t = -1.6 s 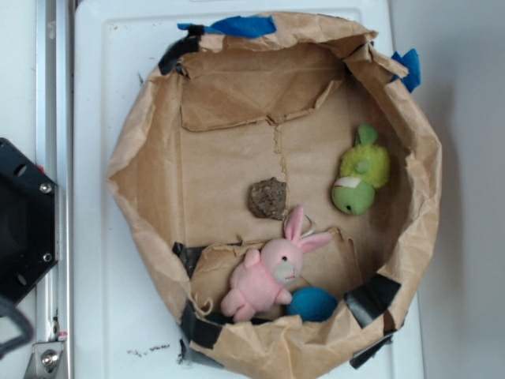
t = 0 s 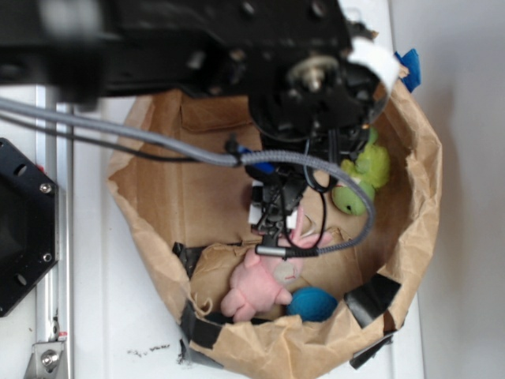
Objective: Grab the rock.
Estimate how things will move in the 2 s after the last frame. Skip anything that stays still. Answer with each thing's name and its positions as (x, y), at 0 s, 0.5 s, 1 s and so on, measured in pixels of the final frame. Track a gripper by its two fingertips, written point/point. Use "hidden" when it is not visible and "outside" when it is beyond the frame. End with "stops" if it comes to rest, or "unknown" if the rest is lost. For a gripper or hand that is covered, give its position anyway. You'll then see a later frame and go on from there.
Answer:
black robot gripper: (260, 162)/(314, 169) (251, 179)/(300, 193) (246, 185)/(291, 200) (248, 173)/(289, 182) (249, 161)/(288, 164)

